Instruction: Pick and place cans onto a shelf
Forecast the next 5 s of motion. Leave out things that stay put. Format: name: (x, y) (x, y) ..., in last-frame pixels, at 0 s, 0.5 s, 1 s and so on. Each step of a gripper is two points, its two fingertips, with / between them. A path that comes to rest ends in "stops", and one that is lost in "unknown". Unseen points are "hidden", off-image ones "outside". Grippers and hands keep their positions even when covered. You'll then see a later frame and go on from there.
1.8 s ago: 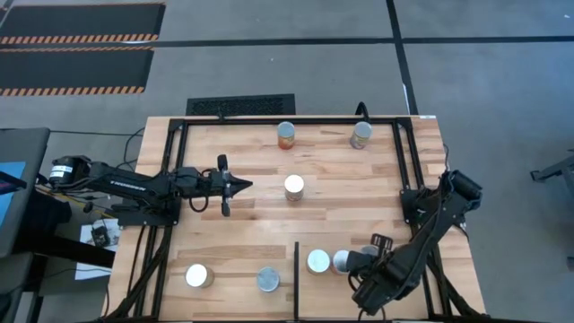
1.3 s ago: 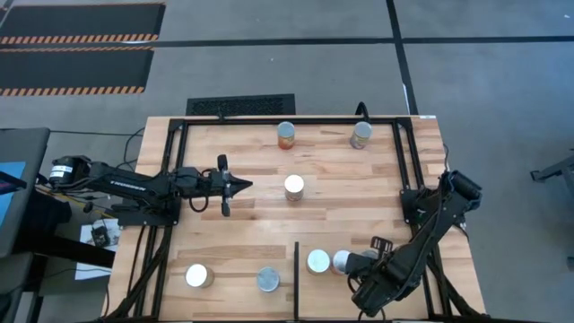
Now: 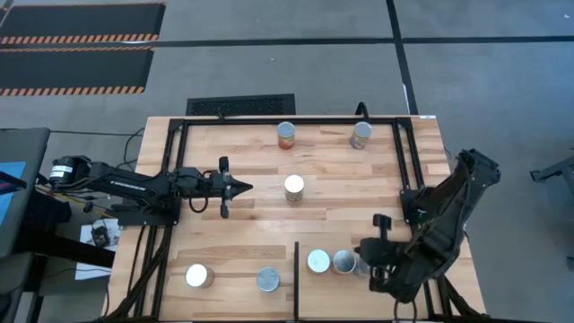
can with pale yellow label: (361, 135) (361, 135) (361, 135) (361, 135) (361, 135) (363, 142) (375, 172) (387, 203) (409, 234) (409, 254) (402, 257)
robot's right gripper: (352, 249)/(352, 248) (325, 218)/(325, 218) (337, 163)/(337, 163) (357, 144)/(362, 138) (359, 139)/(365, 131) (359, 133)/(359, 132) (364, 152)/(365, 152) (389, 199)/(389, 199) (411, 230)/(411, 230) (413, 253)/(413, 252) (404, 265)/(404, 264)

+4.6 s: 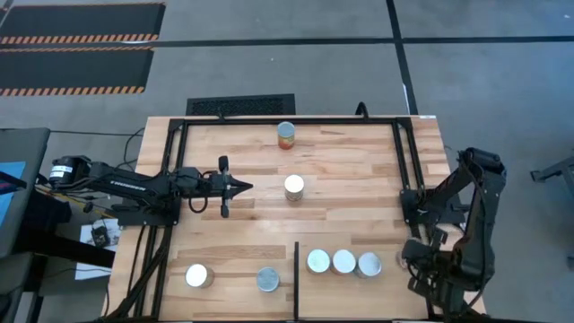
can with pale yellow label: (408, 257) (400, 257) (396, 264) stops
robot's right gripper: (411, 257)/(411, 256) (401, 268)/(401, 268) (399, 276)/(399, 276) (395, 280)/(395, 280) (395, 284)/(396, 281) (392, 279)/(393, 275) (391, 276)/(392, 271) (394, 277)/(397, 267) (374, 251)/(374, 250) (337, 236)/(337, 236) (307, 205)/(306, 204)

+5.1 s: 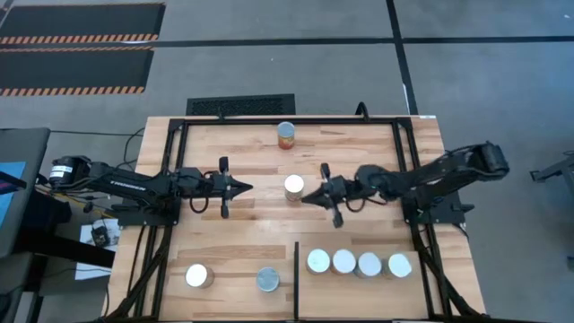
can with teal label: (268, 279) (268, 279) (268, 279) (268, 279) (268, 279) (268, 279) (269, 278) (269, 275) (265, 265) (265, 260) (265, 255)
robot's left gripper: (253, 187)/(253, 187) (253, 187)/(253, 187) (258, 192)/(258, 192) (266, 191)/(266, 192) (267, 211)/(265, 217) (257, 251)/(253, 261) (261, 276)/(255, 285) (263, 277)/(262, 279) (257, 271)/(257, 271) (255, 260)/(255, 260) (258, 258)/(258, 258)
robot's right gripper: (302, 200)/(302, 199) (282, 193)/(282, 191) (283, 195)/(283, 194) (293, 198)/(293, 198) (295, 201)/(294, 201) (299, 209)/(299, 209) (306, 221)/(306, 220) (307, 223)/(307, 222) (303, 224)/(303, 224) (284, 261)/(281, 252) (274, 262)/(270, 254)

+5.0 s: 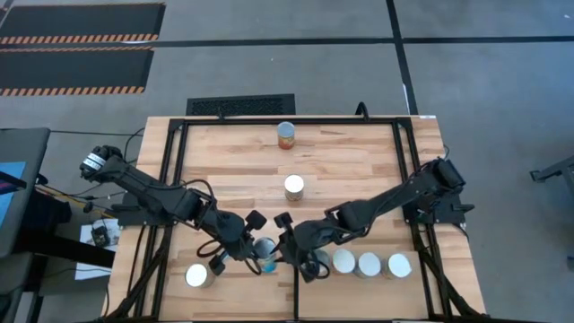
can with teal label: (265, 255) (269, 253) (266, 256) (265, 251) (281, 251) (321, 279) (360, 305) (368, 301) (368, 294) stops
robot's left gripper: (258, 258)/(258, 258) (262, 256)/(262, 256) (265, 256)/(265, 256) (271, 251)/(271, 251) (254, 235)/(253, 237) (236, 218)/(236, 218) (234, 215)/(234, 215) stops
robot's right gripper: (274, 262)/(270, 254) (274, 258)/(271, 252) (274, 257)/(272, 254) (273, 254)/(273, 254) (287, 251)/(287, 251) (333, 288)/(333, 288) (364, 311)/(364, 311) (368, 304)/(368, 304) (366, 299)/(366, 299) stops

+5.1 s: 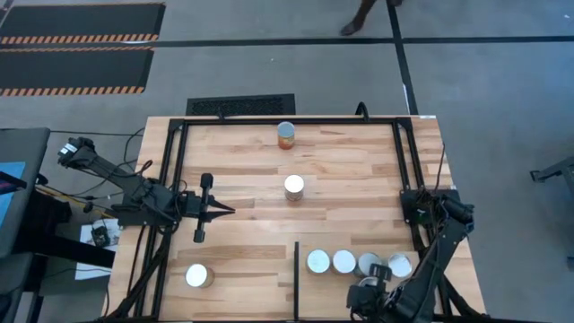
can with orange label: (286, 135) (286, 135) (286, 135) (286, 135) (286, 135) (286, 135) (283, 138) (274, 144) (265, 151) (266, 202) (273, 209)
robot's left gripper: (235, 211)/(235, 212) (242, 221)/(242, 222) (242, 222)/(242, 223) (249, 192)/(249, 192) (264, 157)/(264, 157) (282, 135)/(283, 143) (279, 133)/(279, 139) (278, 136)/(278, 136) (264, 152)/(264, 152) (257, 207)/(257, 207) (270, 212)/(270, 212)
robot's right gripper: (363, 299)/(363, 295) (337, 285)/(337, 285) (305, 256)/(305, 255) (294, 216)/(294, 216) (295, 196)/(295, 196) (297, 204)/(297, 204) (298, 210)/(298, 209) (297, 209)/(297, 208) (293, 208)/(293, 207) (296, 224)/(296, 224) (284, 219)/(284, 219)

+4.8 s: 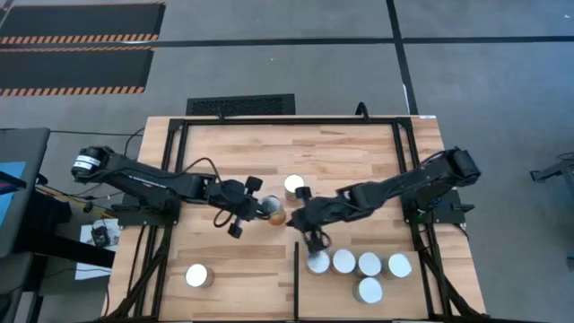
can with orange label: (274, 210) (273, 207) (271, 207) (271, 207) (270, 206) (271, 201) (272, 202) (274, 212) (291, 248) (327, 291) (342, 301)
robot's left gripper: (266, 214)/(266, 214) (270, 213)/(270, 213) (259, 214)/(258, 218) (241, 210)/(241, 210) (240, 209)/(240, 209) (240, 208)/(240, 208) stops
robot's right gripper: (287, 226)/(287, 225) (282, 217)/(282, 214) (280, 220)/(278, 213) (276, 217)/(274, 205) (276, 214)/(274, 205) (276, 208)/(274, 204) (275, 208)/(275, 208) (271, 218)/(271, 218) (292, 259)/(292, 258) (330, 304)/(330, 304) (343, 308)/(343, 308)

